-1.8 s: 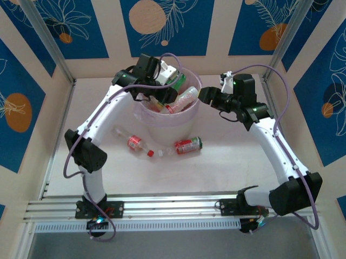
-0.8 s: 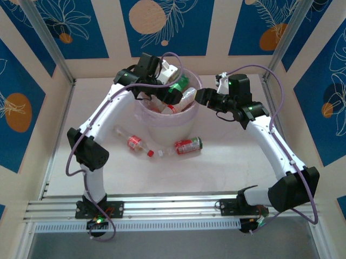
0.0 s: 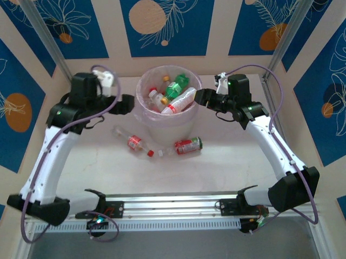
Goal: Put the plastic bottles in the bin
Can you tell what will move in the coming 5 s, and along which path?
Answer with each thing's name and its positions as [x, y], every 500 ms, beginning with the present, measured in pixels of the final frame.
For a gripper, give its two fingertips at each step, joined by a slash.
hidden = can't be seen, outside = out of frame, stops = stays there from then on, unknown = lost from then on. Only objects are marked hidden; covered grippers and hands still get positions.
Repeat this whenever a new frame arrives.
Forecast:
clear cola bottle with red cap: [132, 141] [132, 141] [132, 141] [131, 144] [128, 147] [123, 141] [106, 107] [107, 69] [136, 61] [151, 64] [155, 68]
robot's left gripper: [111, 96]/[132, 99] [110, 139]/[127, 130] [115, 148]/[127, 134] [118, 149]/[129, 135] [118, 150]/[126, 140] [118, 144]/[125, 136] [98, 97]/[105, 92] [87, 47]/[97, 47] [143, 45]/[150, 49] [155, 57]/[162, 61] [160, 59]/[167, 63]

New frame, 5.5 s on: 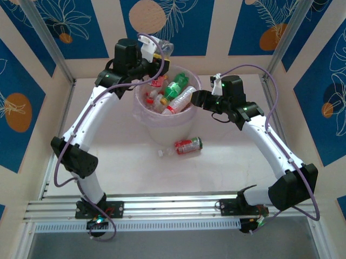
clear cola bottle with red cap: [159, 71] [158, 77] [158, 86] [158, 89] [157, 91] stops
robot's left gripper: [162, 59]/[169, 63] [162, 65]/[169, 68] [160, 74]/[173, 79] [157, 68]/[170, 74] [154, 72]/[164, 76] [155, 74]/[164, 78] [153, 76]/[166, 81] [149, 71]/[164, 77] [110, 99]/[128, 102] [117, 155]/[128, 147] [124, 161]/[131, 151]
robot's right gripper: [192, 98]/[199, 100] [192, 98]/[200, 100] [192, 98]/[199, 100] [192, 98]/[199, 100] [192, 98]/[199, 100] [192, 98]/[199, 100] [191, 97]/[200, 100] [202, 95]/[212, 97] [212, 130]/[220, 134] [203, 133]/[210, 137] [196, 139]/[202, 142]

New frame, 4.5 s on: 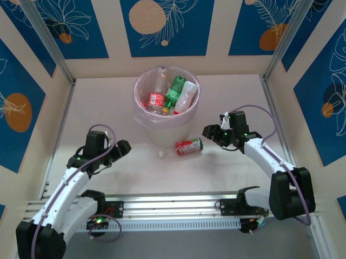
white-capped bottle with red-green label: [183, 148] [182, 149] [167, 153] [153, 149] [154, 150] [156, 148] [153, 151] [152, 153] [151, 153] [149, 151] [135, 137]
robot's left gripper: [117, 155]/[128, 147] [124, 161]/[131, 151] [130, 166]/[137, 156] [131, 164]/[138, 152] [135, 163]/[143, 150] [137, 162]/[147, 149] [142, 154]/[152, 143] [144, 154]/[155, 144] [144, 156]/[154, 148] [145, 154]/[152, 149] [129, 144]/[137, 139]
robot's right gripper: [203, 133]/[210, 137] [196, 139]/[203, 142] [183, 150]/[189, 153] [165, 160]/[170, 162] [167, 154]/[173, 157] [171, 151]/[177, 153] [166, 156]/[172, 158] [163, 157]/[169, 159] [161, 156]/[167, 159] [162, 154]/[168, 156] [197, 125]/[202, 129]

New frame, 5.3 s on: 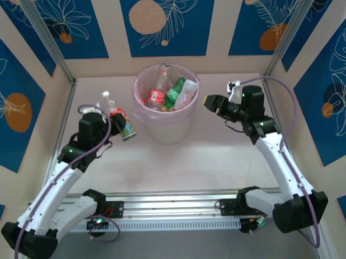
white-capped bottle with red-green label: [119, 117] [135, 74] [154, 78] [165, 86] [167, 91] [167, 93] stops
robot's left gripper: [113, 121]/[122, 117] [130, 78]/[137, 77] [151, 79]/[157, 79] [162, 88]/[167, 90] [162, 92]/[173, 97] [160, 84]/[173, 92] [151, 83]/[167, 91] [95, 107]/[118, 108] [89, 133]/[110, 131] [96, 129]/[115, 128] [98, 123]/[118, 123]
robot's right gripper: [204, 101]/[211, 105] [191, 95]/[199, 98] [190, 95]/[197, 97] [190, 95]/[197, 97] [189, 97]/[196, 99] [189, 98]/[197, 100] [199, 93]/[209, 96] [220, 108]/[238, 112] [221, 128]/[239, 131] [223, 131]/[241, 133] [222, 124]/[240, 125]

